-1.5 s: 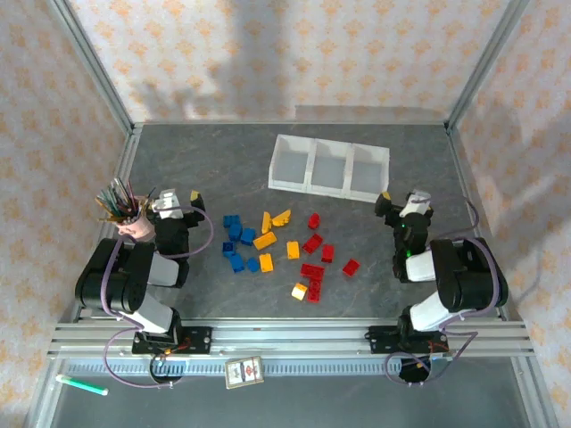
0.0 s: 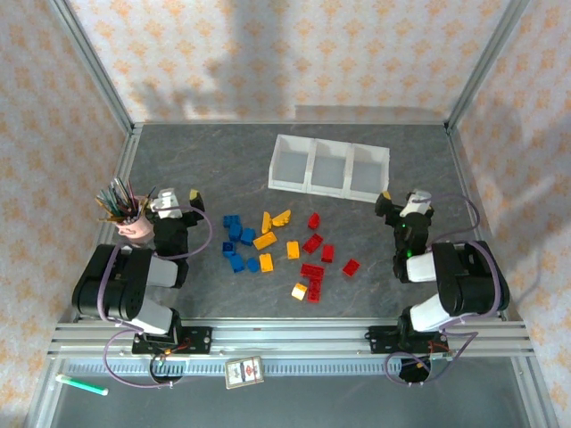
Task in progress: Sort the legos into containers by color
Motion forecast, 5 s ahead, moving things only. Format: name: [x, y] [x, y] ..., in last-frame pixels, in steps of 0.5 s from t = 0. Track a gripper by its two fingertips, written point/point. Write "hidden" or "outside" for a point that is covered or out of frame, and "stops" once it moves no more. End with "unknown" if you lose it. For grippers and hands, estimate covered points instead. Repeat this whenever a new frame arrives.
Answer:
small red lego brick: [313, 220] [313, 220] [313, 220] [313, 220] hidden hidden hidden hidden hidden hidden [302, 175]
robot's left gripper: [160, 197]/[192, 191] [154, 184]/[187, 176] [153, 199]/[177, 181] [195, 209]/[218, 198] [231, 221]/[256, 214] [237, 219]/[263, 211] [238, 218]/[263, 210] [238, 218]/[263, 210] [238, 204]/[263, 195] [238, 200]/[264, 190] [235, 197]/[261, 187]
robot's right gripper: [388, 193]/[418, 200] [401, 174]/[428, 189] [390, 180]/[414, 198] [342, 200]/[370, 211] [315, 220]/[343, 224] [304, 218]/[325, 223] [308, 215]/[321, 218] [311, 216]/[317, 217] [303, 186]/[309, 187] [297, 159]/[302, 159] [286, 150]/[301, 151]

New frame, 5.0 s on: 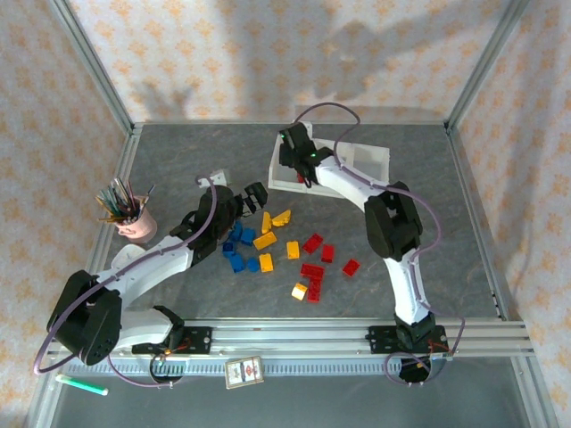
long red lego brick: [312, 243] [312, 243] [312, 243] [312, 243] hidden [311, 243] [312, 243] [313, 243] [312, 227] [302, 191] [288, 169]
robot's left gripper: [235, 197]/[261, 187] [239, 206]/[265, 197] [241, 222]/[266, 214] [241, 224]/[267, 216] [238, 225]/[265, 216] [231, 224]/[257, 214] [232, 226]/[259, 215] [232, 224]/[259, 213] [232, 223]/[259, 213] [238, 210]/[265, 200] [231, 200]/[257, 188]
robot's right gripper: [286, 151]/[301, 152] [306, 182]/[328, 186] [297, 230]/[319, 237] [301, 232]/[320, 239] [300, 230]/[317, 235] [298, 224]/[316, 228] [298, 231]/[317, 229] [303, 234]/[314, 233] [305, 226]/[312, 225] [299, 161]/[306, 162] [285, 151]/[295, 152]

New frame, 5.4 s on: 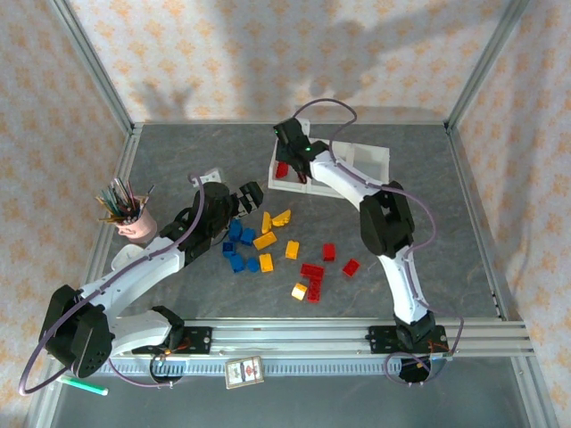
red lego brick: [328, 252] [328, 252] [328, 252] [328, 252] hidden hidden hidden hidden hidden [295, 157] [295, 157]
robot's left gripper: [230, 199]/[256, 187] [240, 205]/[267, 196] [252, 227]/[278, 219] [253, 231]/[278, 221] [253, 232]/[278, 222] [253, 230]/[279, 221] [259, 213]/[286, 205] [242, 201]/[269, 191] [239, 199]/[265, 189] [243, 204]/[269, 196] [259, 231]/[285, 226]
robot's right gripper: [284, 148]/[300, 150] [301, 171]/[323, 174] [311, 224]/[337, 227] [319, 244]/[339, 246] [321, 249]/[332, 250] [319, 238]/[328, 239] [316, 186]/[325, 187] [291, 156]/[300, 157] [284, 153]/[300, 154] [310, 183]/[333, 186] [342, 240]/[368, 249]

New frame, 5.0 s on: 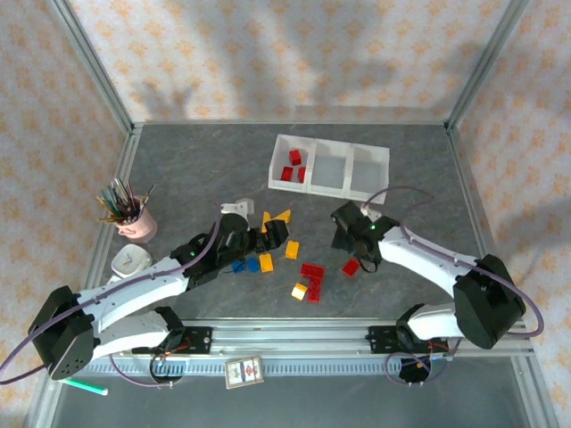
red lego brick: [351, 267] [351, 267] [347, 264] [331, 241] hidden [286, 158] stops
robot's left gripper: [260, 231]/[285, 226] [268, 237]/[294, 232] [268, 235]/[294, 230] [261, 226]/[287, 219] [243, 209]/[270, 201] [236, 202]/[262, 192] [238, 201]/[264, 191] [245, 221]/[270, 211] [244, 234]/[268, 223] stops
robot's right gripper: [342, 240]/[368, 250] [340, 259]/[361, 269] [341, 259]/[351, 263] [326, 229]/[335, 231] [297, 178]/[306, 180] [281, 147]/[297, 149] [289, 160]/[310, 162] [306, 214]/[329, 213] [306, 256]/[329, 250] [298, 268]/[327, 268] [301, 267]/[319, 269]

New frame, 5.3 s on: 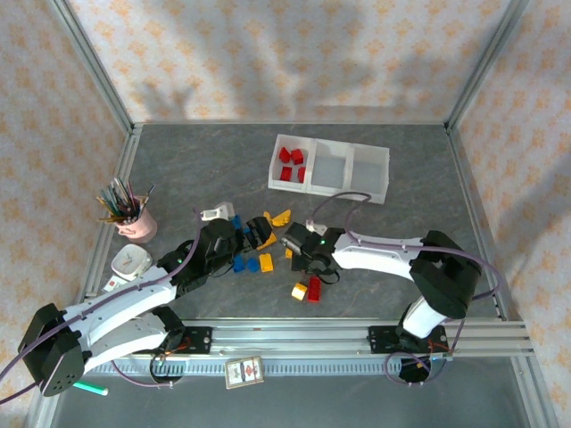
long red lego brick: [314, 290] [314, 290] [314, 290] [314, 290] [314, 290] [314, 290] [314, 290] [315, 289] [311, 269] [302, 218] [293, 182]
robot's left gripper: [243, 234]/[267, 223] [233, 218]/[258, 206] [228, 207]/[253, 195] [227, 203]/[252, 191] [225, 205]/[249, 193] [240, 237]/[264, 228] [243, 241]/[267, 231] [243, 242]/[268, 232] [243, 238]/[268, 228] [234, 224]/[260, 213] [222, 208]/[246, 195]
robot's right gripper: [299, 262]/[317, 263] [292, 206]/[310, 207] [277, 154]/[295, 155] [276, 149]/[302, 149] [294, 173]/[322, 174] [314, 252]/[337, 254] [307, 276]/[327, 279] [307, 278]/[320, 281] [310, 272]/[319, 273] [305, 206]/[314, 208] [289, 162]/[297, 163]

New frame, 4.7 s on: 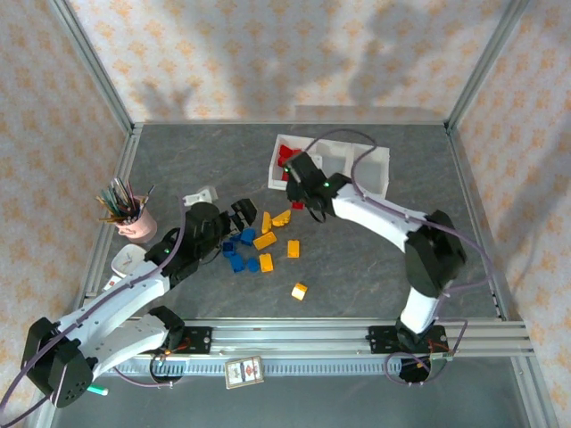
long red lego brick: [298, 198] [290, 171] [285, 154] hidden [291, 157] stops
yellow lego brick: [294, 249] [294, 249] [294, 249] [294, 249] [294, 249] hidden hidden hidden hidden [324, 173] hidden
robot's left gripper: [225, 217]/[250, 204] [224, 208]/[249, 196] [225, 203]/[250, 191] [225, 208]/[249, 197] [232, 235]/[255, 223] [229, 236]/[252, 224] [229, 237]/[253, 224] [234, 227]/[258, 215] [247, 208]/[272, 199] [246, 204]/[272, 194] [241, 203]/[267, 194]
robot's right gripper: [294, 185]/[303, 186] [288, 149]/[297, 150] [284, 147]/[303, 147] [290, 185]/[313, 185] [282, 245]/[308, 243] [283, 248]/[303, 247] [288, 246]/[297, 246] [302, 216]/[311, 217] [327, 167]/[335, 169] [321, 163]/[335, 166] [315, 174]/[334, 177]

